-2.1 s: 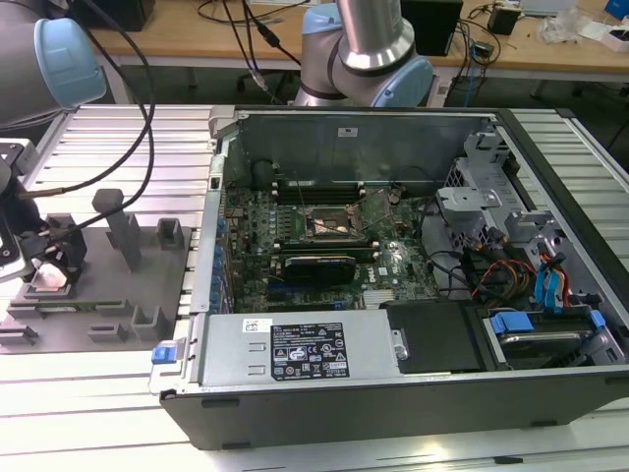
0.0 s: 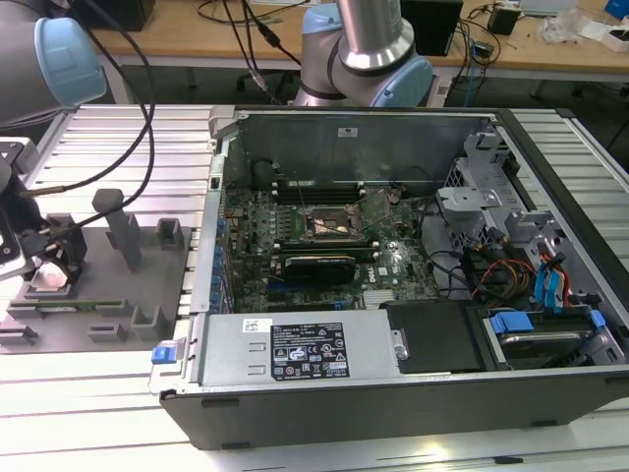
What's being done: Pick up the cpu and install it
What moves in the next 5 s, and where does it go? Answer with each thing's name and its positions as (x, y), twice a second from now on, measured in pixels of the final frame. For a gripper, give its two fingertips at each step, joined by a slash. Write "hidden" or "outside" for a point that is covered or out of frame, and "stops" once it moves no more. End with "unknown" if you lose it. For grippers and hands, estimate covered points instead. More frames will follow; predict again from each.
silver square CPU: (49, 276) (44, 272) (38, 266) (31, 260) (27, 254) (22, 248) (17, 242) (14, 238) (10, 232) (5, 223) (2, 216)
gripper: (85, 280)/(45, 280) (77, 275)/(45, 275) (73, 269)/(39, 269) (67, 262)/(33, 262) (64, 256)/(29, 256) (60, 251)/(24, 251) (56, 246)/(20, 246) (54, 243)/(18, 243) (50, 237)/(13, 237) (46, 230)/(9, 230) (42, 223)/(3, 223)

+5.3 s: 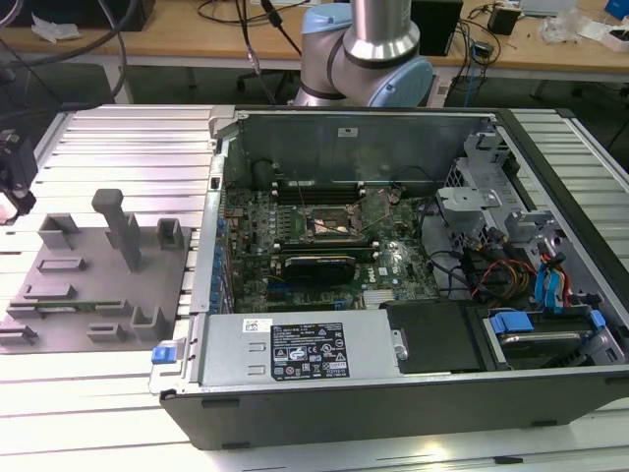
gripper: (39, 218)/(0, 218) (37, 212)/outside (33, 205)/outside (29, 198)/outside (25, 191)/outside (21, 184)/outside (18, 177)/outside (15, 170)/outside (8, 159)/outside (3, 151)/outside (4, 151)/outside

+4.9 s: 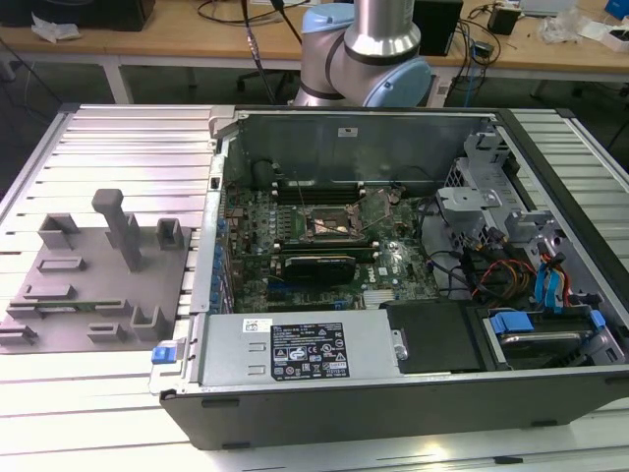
silver square CPU: hidden hidden hidden hidden (0, 135) (2, 135) (13, 135) (24, 135) (33, 135) (47, 135) (62, 135)
gripper: (3, 151)/outside (9, 151)/outside (18, 151)/outside (26, 151)/outside (36, 150)/outside (45, 150)/(1, 150) (57, 150)/(13, 150) (69, 150)/(25, 150) (77, 150)/(34, 150) (88, 150)/(45, 150) (104, 150)/(61, 150)

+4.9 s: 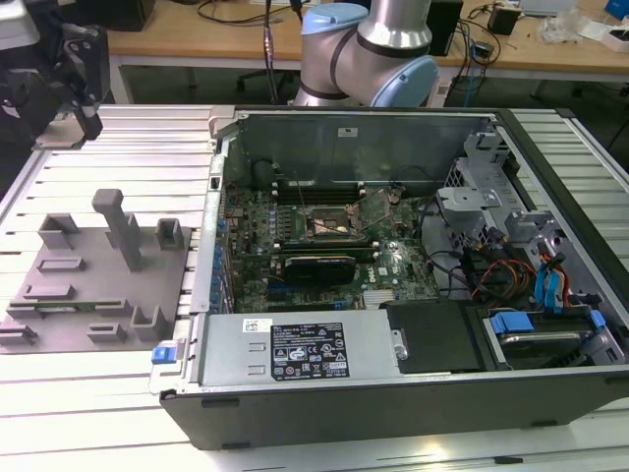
silver square CPU: (59, 135) (72, 135) (85, 135) (98, 135) (110, 135) (119, 135) (129, 135) (141, 135) (152, 134) (164, 134) (176, 134)
gripper: (101, 150)/(58, 150) (114, 149)/(71, 149) (126, 149)/(83, 149) (137, 149)/(95, 149) (146, 149)/(104, 149) (156, 149)/(114, 149) (166, 149)/(124, 149) (174, 148)/(132, 148) (185, 148)/(144, 148) (197, 148)/(156, 148) (208, 148)/(166, 148)

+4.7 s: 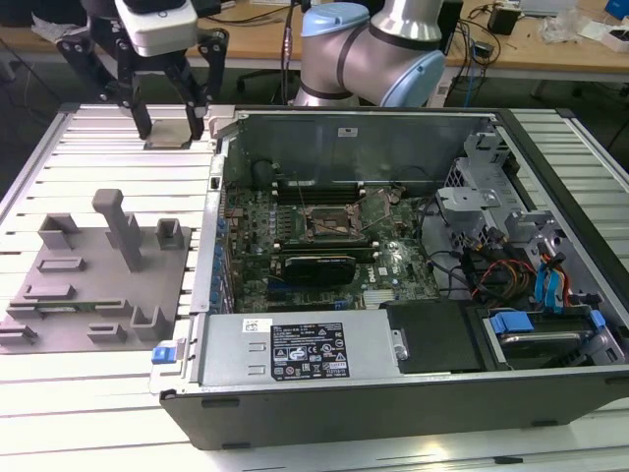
silver square CPU: (169, 134) (180, 134) (191, 134) (202, 134) (214, 134) (225, 134) (236, 134) (245, 134) (256, 134) (267, 134) (281, 134)
gripper: (201, 148)/(160, 148) (211, 148)/(170, 148) (220, 148)/(179, 148) (232, 147)/(191, 148) (244, 147)/(203, 147) (254, 147)/(212, 147) (262, 147)/(221, 147) (270, 147)/(229, 147) (279, 147)/(239, 147) (289, 147)/(249, 147) (301, 146)/(261, 146)

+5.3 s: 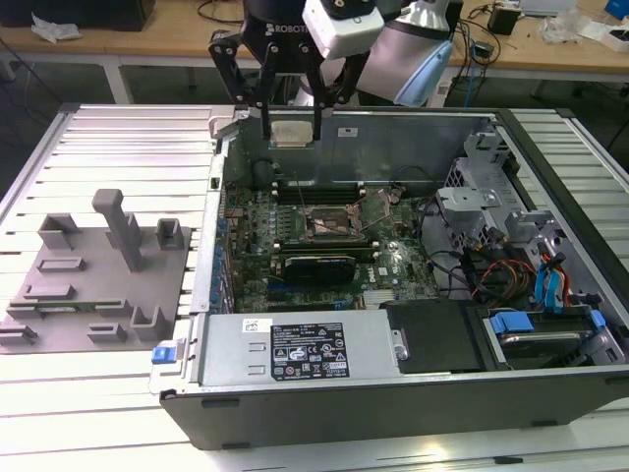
silver square CPU: (291, 134) (311, 134) (323, 134) (329, 135) (329, 140) (329, 147) (328, 153) (328, 158) (326, 163) (326, 167) (324, 171)
gripper: (313, 146)/(272, 146) (327, 146)/(287, 146) (345, 146)/(305, 146) (347, 146)/(307, 147) (346, 152)/(307, 152) (346, 156)/(307, 156) (345, 163)/(307, 162) (345, 168)/(307, 167) (344, 172)/(307, 171) (342, 176)/(306, 175) (341, 180)/(305, 179)

